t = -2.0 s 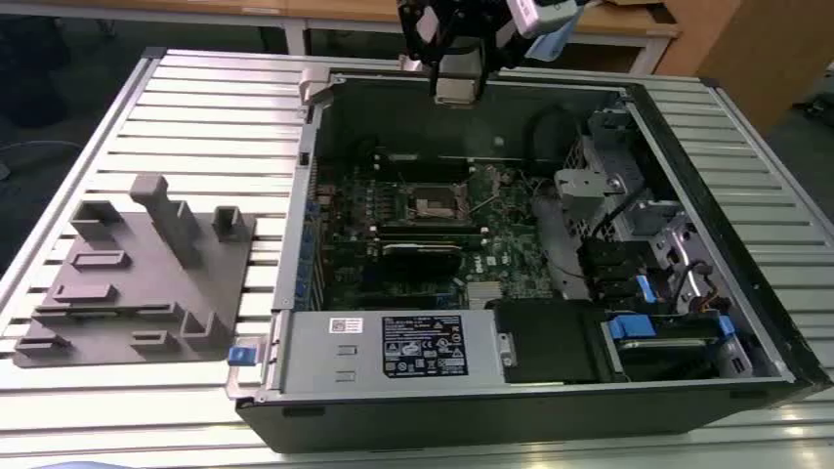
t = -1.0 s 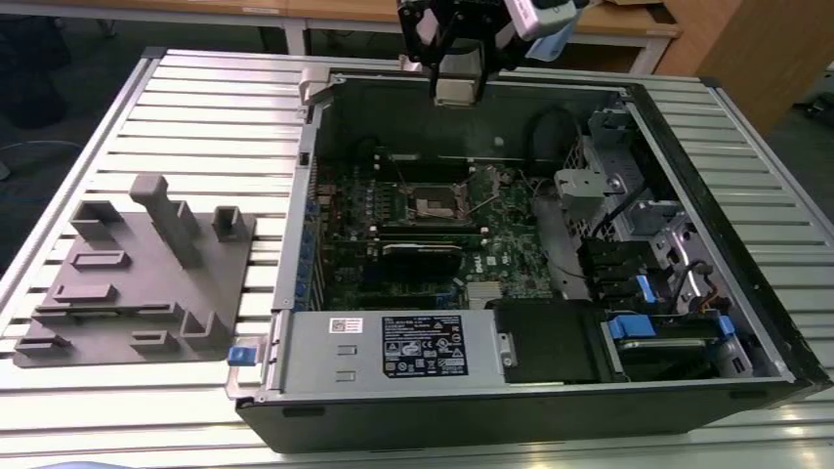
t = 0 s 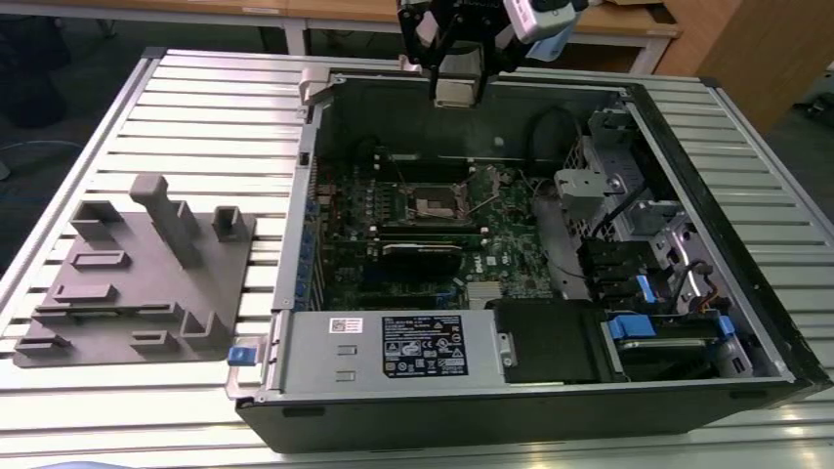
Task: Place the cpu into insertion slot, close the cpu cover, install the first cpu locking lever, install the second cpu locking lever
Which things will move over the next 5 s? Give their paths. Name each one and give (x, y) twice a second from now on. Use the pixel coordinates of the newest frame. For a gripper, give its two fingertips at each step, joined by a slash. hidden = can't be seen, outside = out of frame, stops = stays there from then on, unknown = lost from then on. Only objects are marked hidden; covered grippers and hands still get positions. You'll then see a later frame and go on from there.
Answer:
silver CPU chip: (455, 92) (453, 94) (453, 95) (453, 95) (453, 98) (452, 100) (452, 103) (451, 107) (451, 110) stops
gripper: (474, 97)/(435, 94) (474, 97)/(435, 95) (474, 98)/(435, 95) (474, 98)/(435, 96) (474, 99)/(435, 97) (473, 104)/(434, 101) (473, 104)/(434, 102) (472, 107)/(434, 105) (471, 113)/(433, 110) stops

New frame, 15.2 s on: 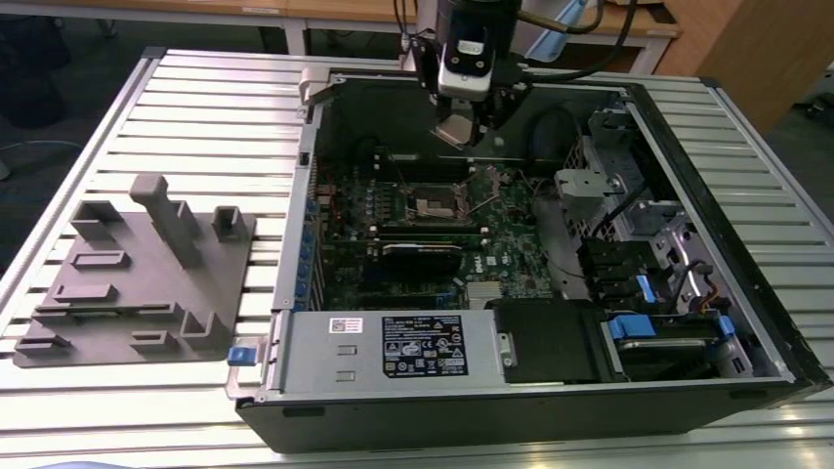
gripper: (476, 141)/(447, 123) (476, 142)/(449, 123) (476, 144)/(451, 123) (476, 145)/(454, 123) (476, 147)/(457, 124) (475, 148)/(459, 124) (475, 149)/(460, 125) (475, 149)/(460, 125) (474, 150)/(462, 125) stops

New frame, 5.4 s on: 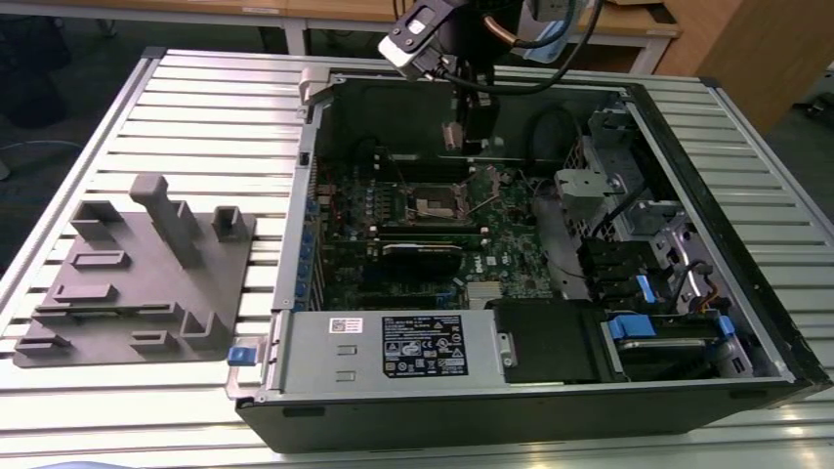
silver CPU chip: (459, 135) (457, 136) (455, 137) (453, 138) (452, 140) (453, 142) (453, 144) (453, 146) (456, 147) (459, 149) (461, 153)

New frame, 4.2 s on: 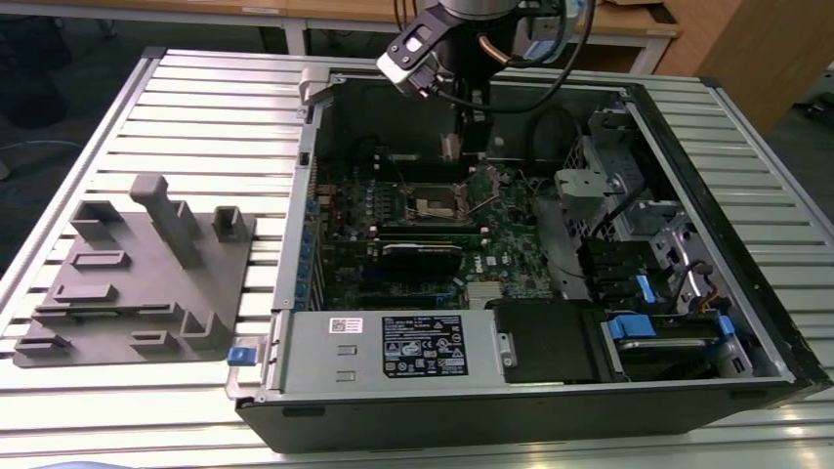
silver CPU chip: (457, 147) (460, 151) (461, 154) (460, 158) (458, 158) (456, 159) (453, 162) (450, 168) stops
gripper: (469, 164)/(465, 139) (471, 167)/(467, 142) (471, 170)/(467, 145) (470, 173)/(466, 149) (470, 174)/(466, 149) (468, 175)/(464, 150) (461, 178)/(458, 154) (459, 184)/(456, 159) (458, 191)/(455, 166) stops

